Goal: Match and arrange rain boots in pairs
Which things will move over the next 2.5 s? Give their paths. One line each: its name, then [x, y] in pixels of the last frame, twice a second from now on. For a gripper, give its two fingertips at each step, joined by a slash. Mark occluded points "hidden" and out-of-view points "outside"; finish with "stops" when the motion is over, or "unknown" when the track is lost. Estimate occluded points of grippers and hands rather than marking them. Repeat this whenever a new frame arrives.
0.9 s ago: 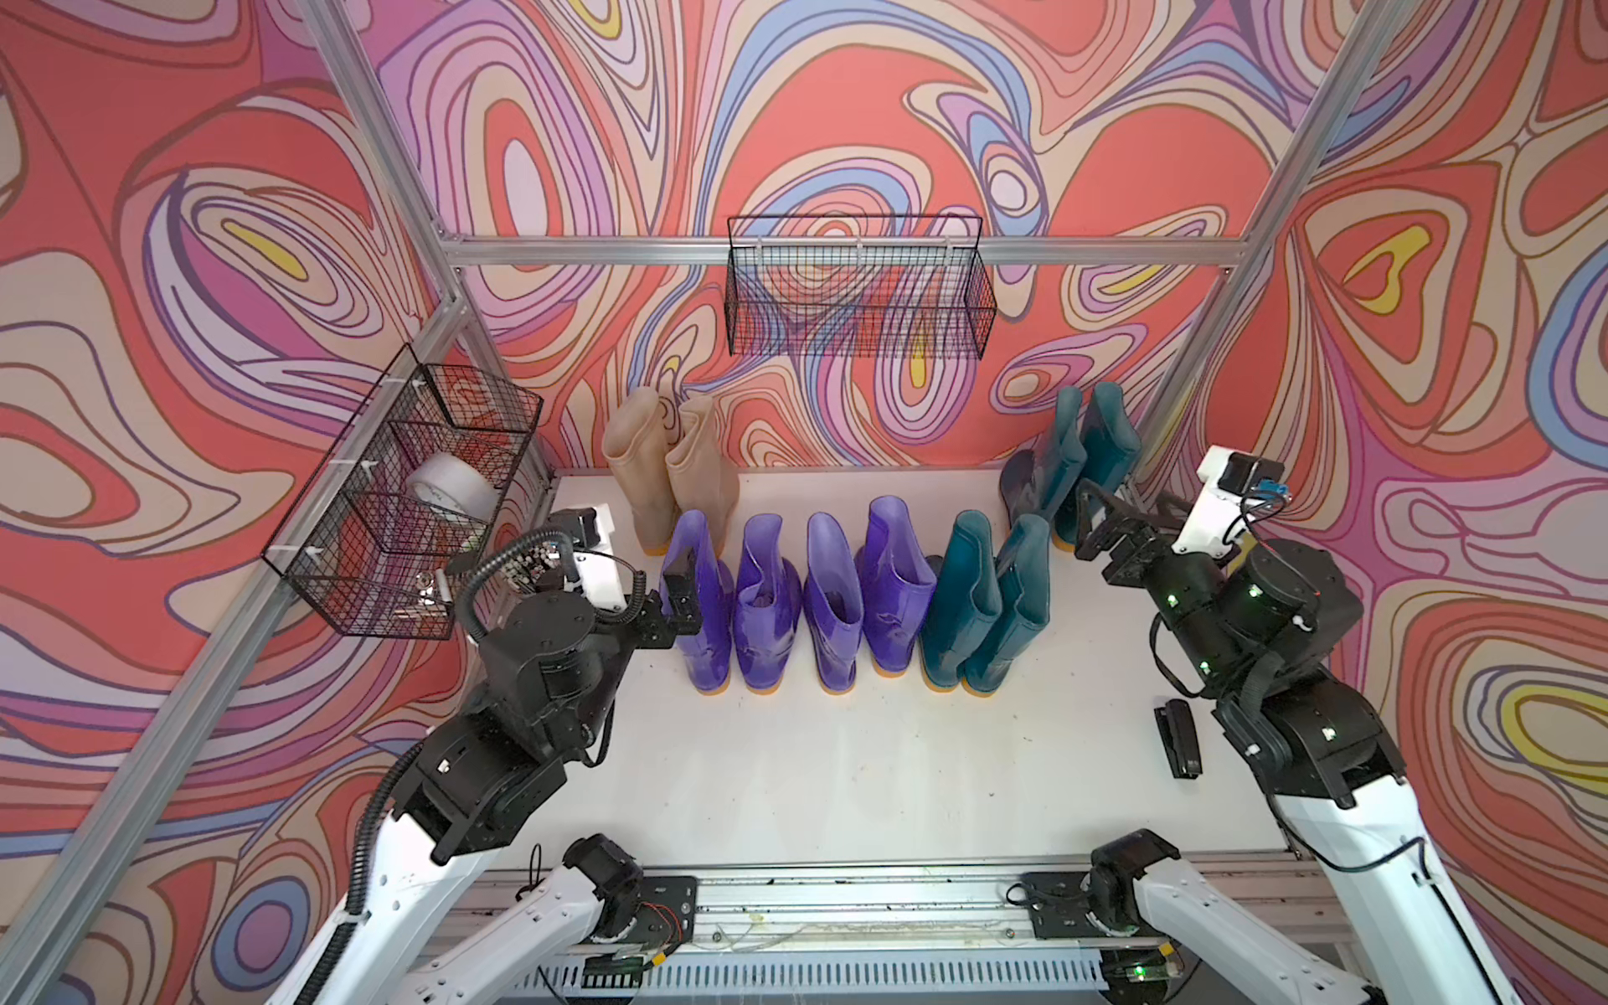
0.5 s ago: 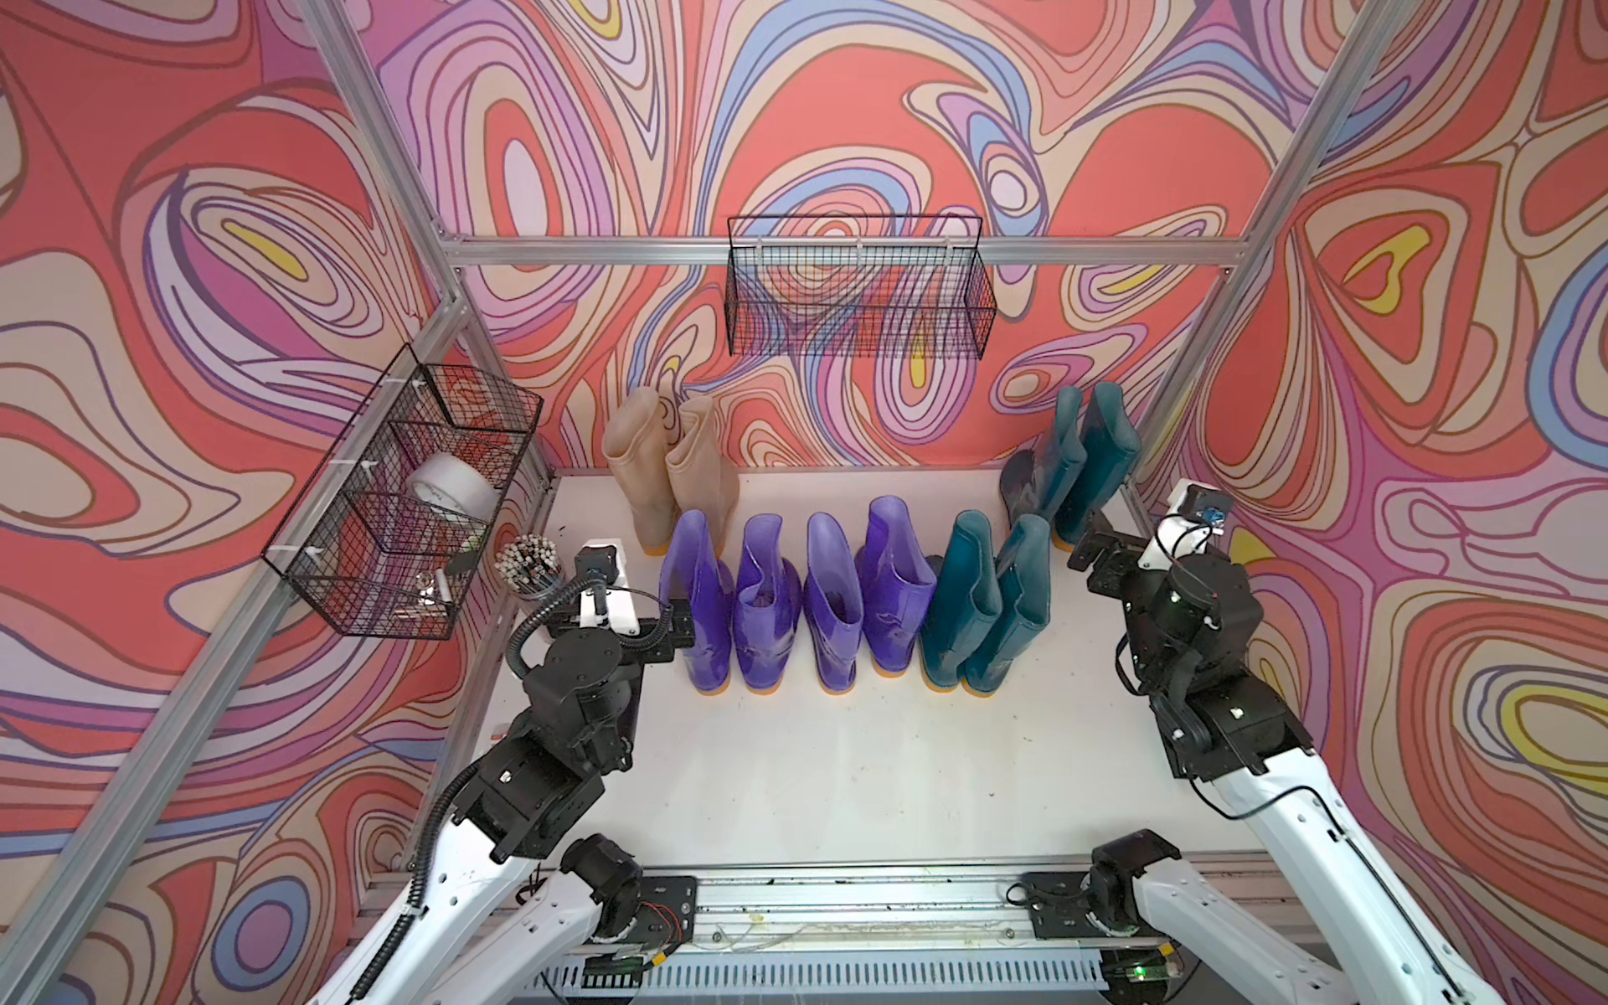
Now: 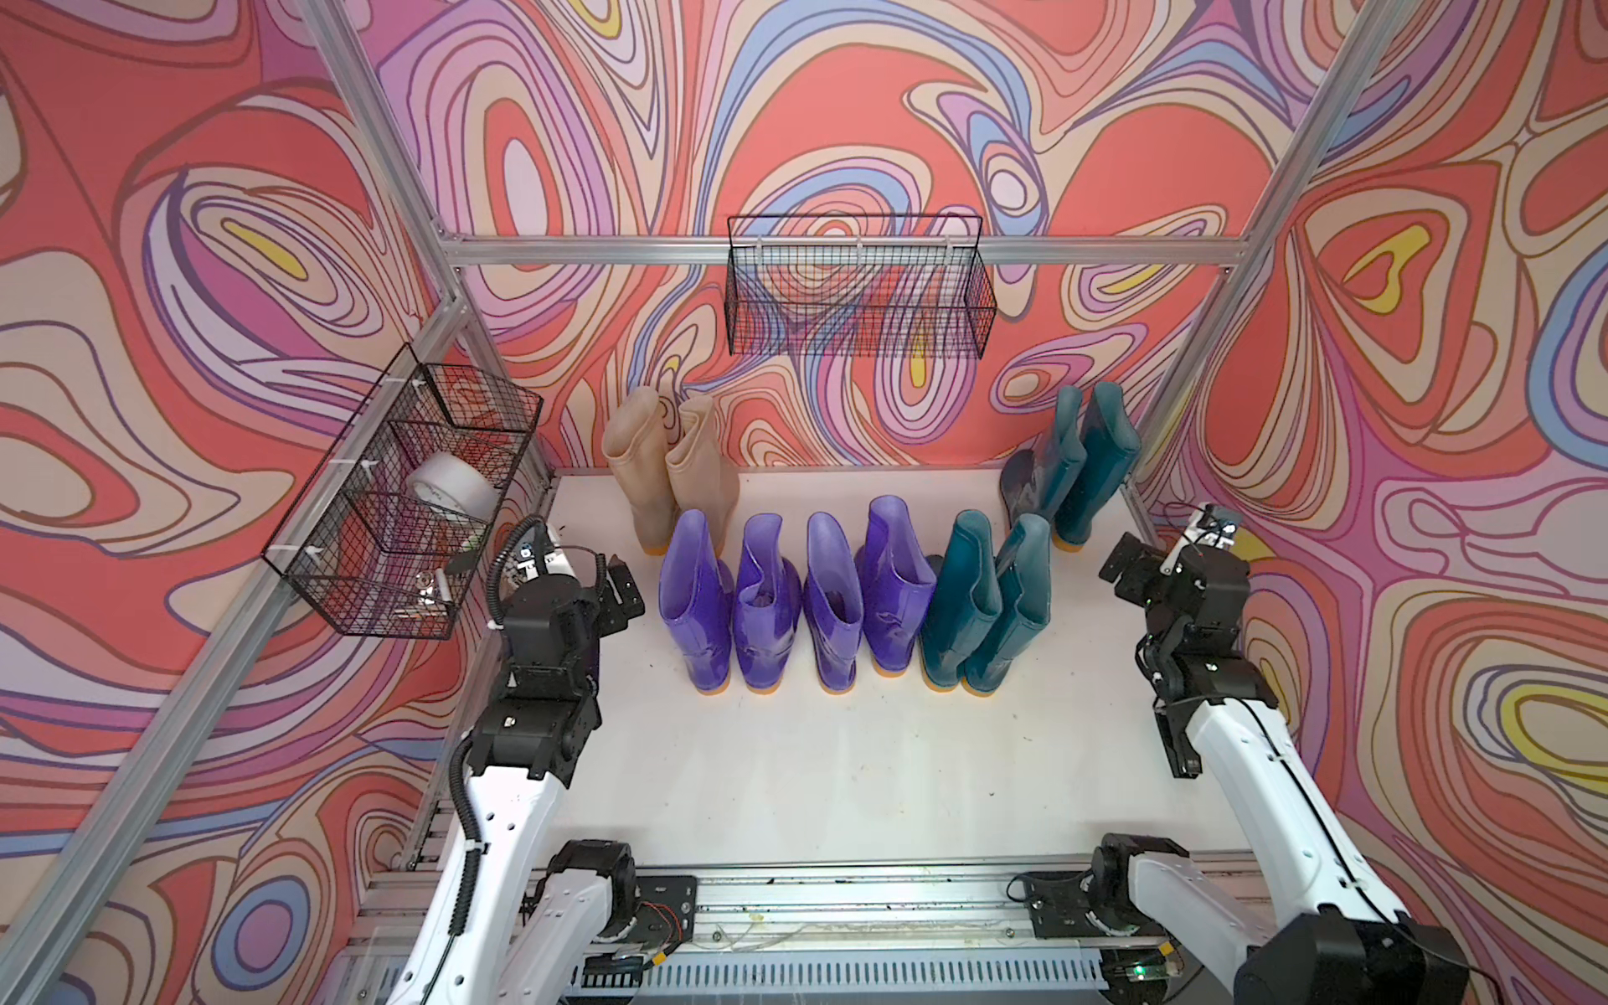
robot's left gripper: [539, 584]/[615, 560] [558, 658]/[624, 631] [585, 630]/[648, 615] [600, 615]/[662, 606] stops
robot's right gripper: [1125, 537]/[1196, 563] [1070, 574]/[1130, 595] [1047, 601]/[1103, 617] [1052, 590]/[1109, 606] [1025, 565]/[1083, 574] [1025, 574]/[1083, 582]

